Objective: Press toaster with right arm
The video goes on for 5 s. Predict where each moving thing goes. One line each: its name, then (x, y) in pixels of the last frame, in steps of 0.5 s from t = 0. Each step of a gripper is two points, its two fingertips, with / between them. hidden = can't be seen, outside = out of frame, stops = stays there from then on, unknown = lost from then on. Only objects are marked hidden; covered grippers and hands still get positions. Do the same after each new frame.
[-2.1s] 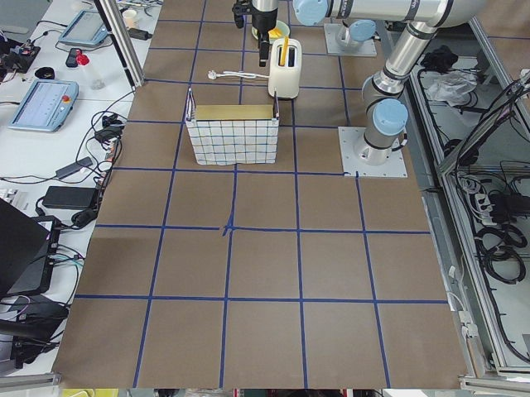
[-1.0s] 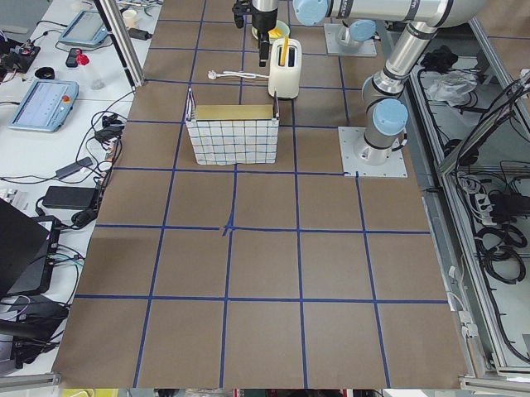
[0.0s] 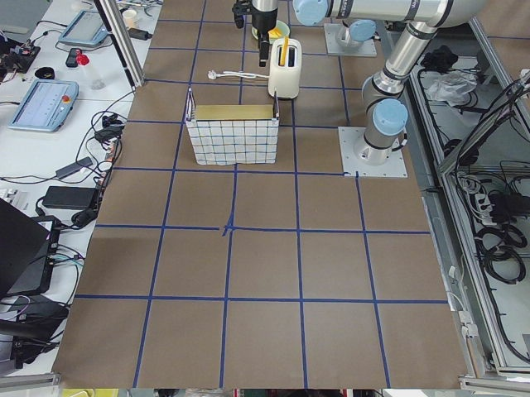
robot's right gripper: outside (273, 1)/(273, 1) (283, 15)/(283, 15) (288, 25)/(288, 25) (287, 33)/(287, 33) (286, 38)/(286, 38) (286, 37)/(286, 37) (288, 38)/(288, 38) (291, 40)/(291, 40) stops

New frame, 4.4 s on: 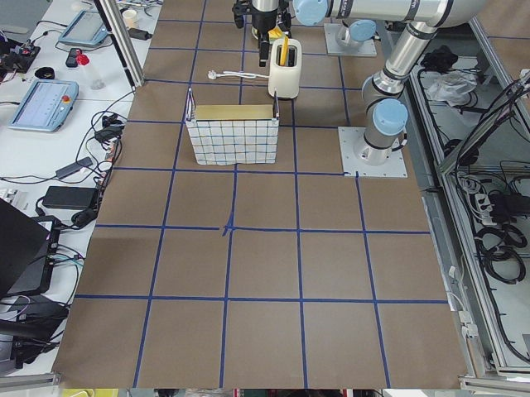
robot's right gripper: (291, 42)/(291, 42) (289, 44)/(289, 44) (287, 45)/(287, 45) (289, 48)/(289, 48) (292, 52)/(292, 52) (291, 51)/(291, 51) (284, 38)/(284, 38) (273, 15)/(273, 15) outside outside outside

